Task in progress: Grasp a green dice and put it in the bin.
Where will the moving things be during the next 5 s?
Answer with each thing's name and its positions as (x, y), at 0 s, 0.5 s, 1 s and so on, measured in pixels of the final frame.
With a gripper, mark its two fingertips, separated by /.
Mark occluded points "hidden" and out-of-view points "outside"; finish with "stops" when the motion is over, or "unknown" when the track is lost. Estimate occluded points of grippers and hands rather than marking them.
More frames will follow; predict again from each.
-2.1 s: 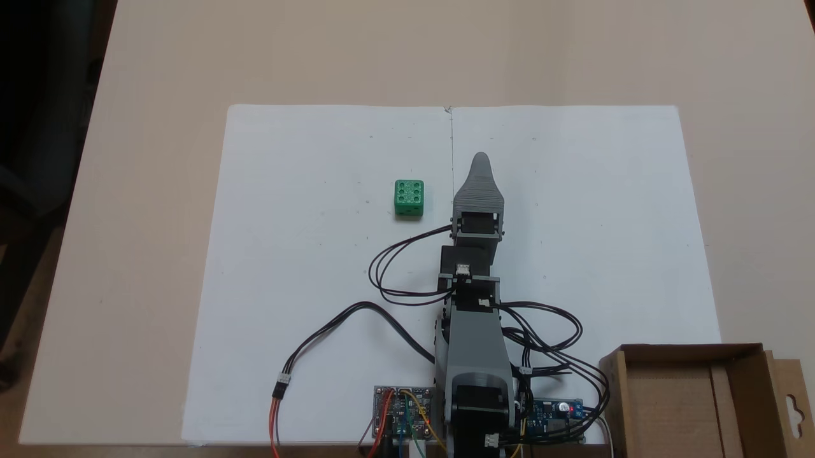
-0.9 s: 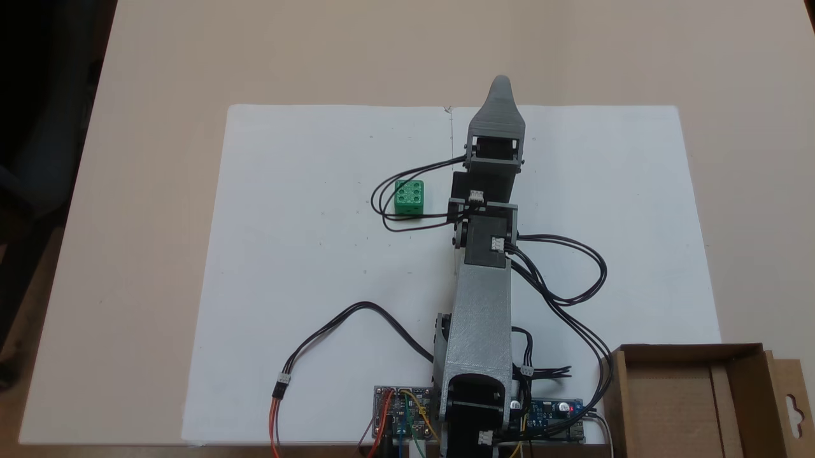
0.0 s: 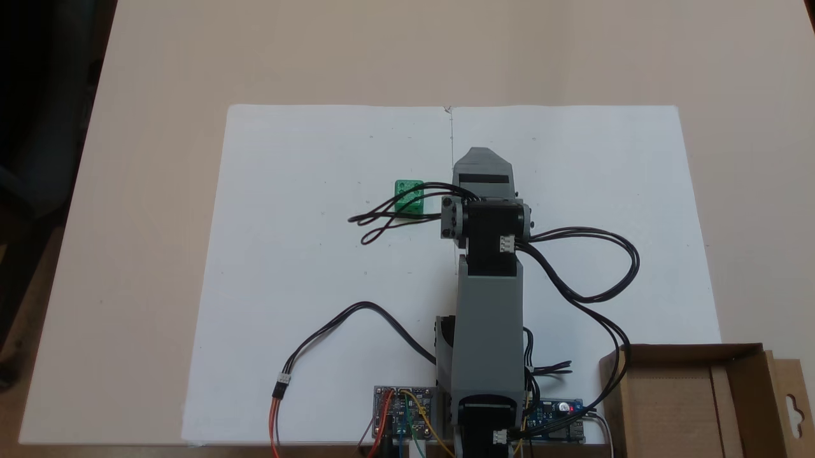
gripper: (472, 136)/(469, 189) (440, 129)/(449, 179) (404, 125)/(427, 168) (390, 126)/(417, 164) (381, 126)/(410, 162) (378, 143)/(407, 176) (372, 147)/(401, 179) (375, 161)/(403, 192) (375, 167)/(402, 197) (378, 176)/(402, 200) (387, 186)/(401, 201)

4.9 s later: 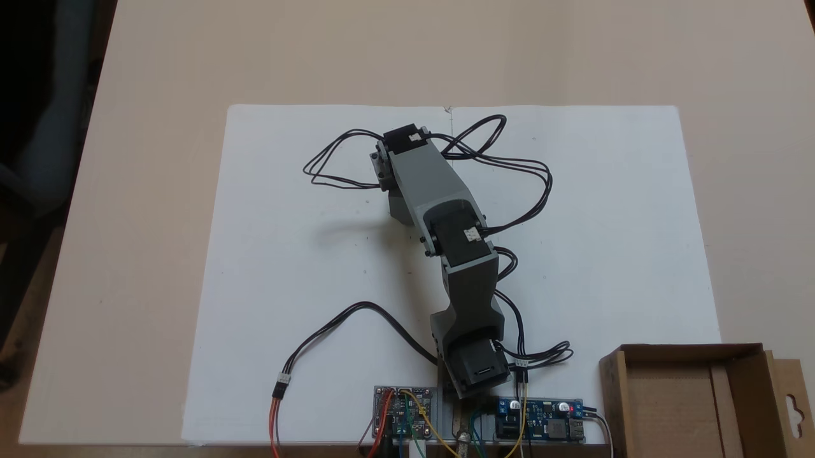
gripper: (387, 186)/(401, 201) (374, 130)/(389, 146) (431, 93)/(442, 114) (609, 120)/(595, 142) (746, 277)/(713, 276) (783, 392)/(751, 375) (725, 418)/(699, 398) (753, 412)/(722, 400) (774, 386)/(713, 370) (782, 183)/(726, 212) (588, 34)/(566, 85)

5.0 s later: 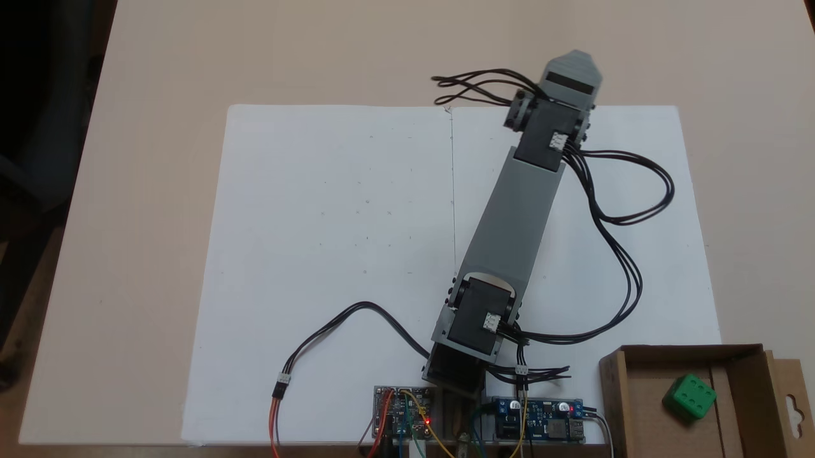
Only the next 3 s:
gripper: (588, 34)/(566, 85) (505, 74)/(496, 122) (495, 92)/(486, 134) (487, 134)/(480, 170) (478, 155)/(472, 186) (478, 156)/(472, 184) unknown

